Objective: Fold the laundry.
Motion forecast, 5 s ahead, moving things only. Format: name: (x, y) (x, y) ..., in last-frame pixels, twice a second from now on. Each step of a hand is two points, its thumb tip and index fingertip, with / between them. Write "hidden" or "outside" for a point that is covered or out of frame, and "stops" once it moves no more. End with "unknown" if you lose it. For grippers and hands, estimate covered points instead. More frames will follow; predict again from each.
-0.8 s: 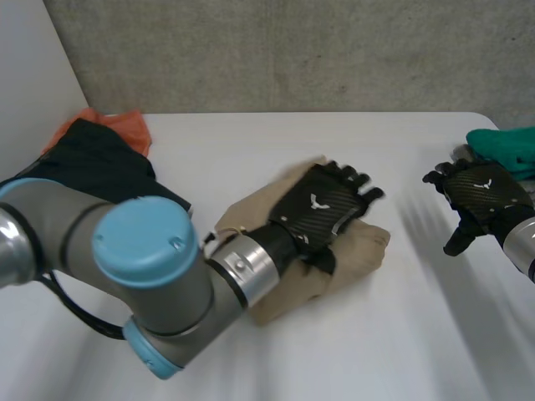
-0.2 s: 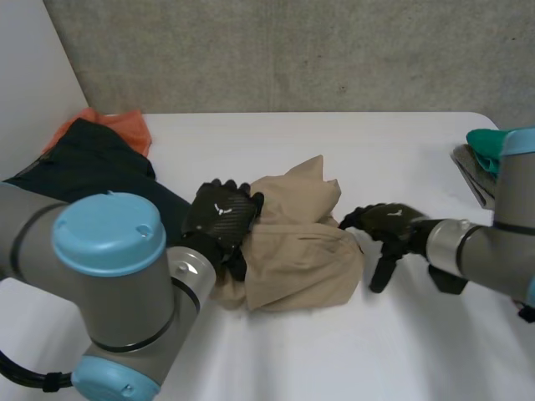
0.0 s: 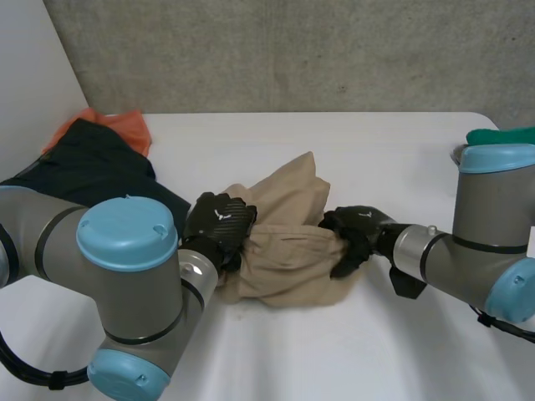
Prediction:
khaki shorts: (280, 238) (283, 140) (297, 222) (277, 233) (271, 234) (271, 234) (272, 234) (276, 235) (282, 237) (289, 239) (296, 241)
left five-fingered robot hand: (235, 267)/(252, 215) (209, 113)/(221, 58) (242, 140)/(258, 99) (228, 161)/(246, 83) (206, 314)/(218, 242) (199, 336)/(211, 280) (206, 331)/(222, 274) (209, 322)/(228, 263) (206, 303)/(222, 247) (203, 284)/(216, 232) (199, 269)/(212, 220)
right five-fingered robot hand: (334, 275)/(322, 226) (399, 87)/(390, 46) (382, 123)/(375, 89) (389, 185)/(359, 121) (388, 256)/(343, 212) (394, 246)/(363, 218) (397, 250)/(371, 224) (403, 262)/(375, 230) (414, 270)/(380, 227) (424, 279)/(386, 224) (435, 271)/(399, 224)

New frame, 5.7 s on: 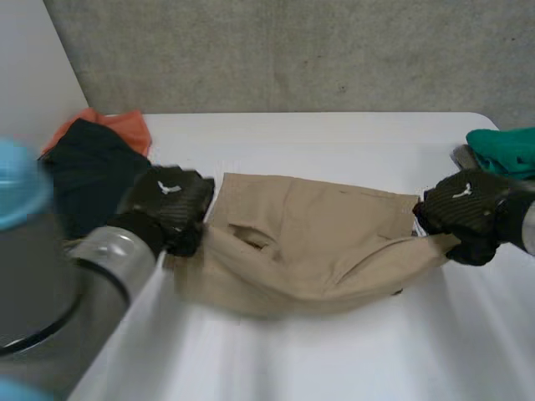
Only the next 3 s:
khaki shorts: (306, 244) (288, 72) (300, 152) (313, 275) (329, 240) (329, 221) (327, 220)
left five-fingered robot hand: (192, 249)/(207, 205) outside (209, 226)/(225, 180) (202, 359)/(217, 326) (227, 216)/(240, 182) (246, 155)/(263, 90) (241, 189)/(263, 112)
right five-fingered robot hand: (450, 254)/(420, 226) outside (391, 226)/(369, 189) (449, 344)/(410, 308) (446, 251)/(422, 218) (445, 198)/(432, 147) (432, 242)/(424, 199)

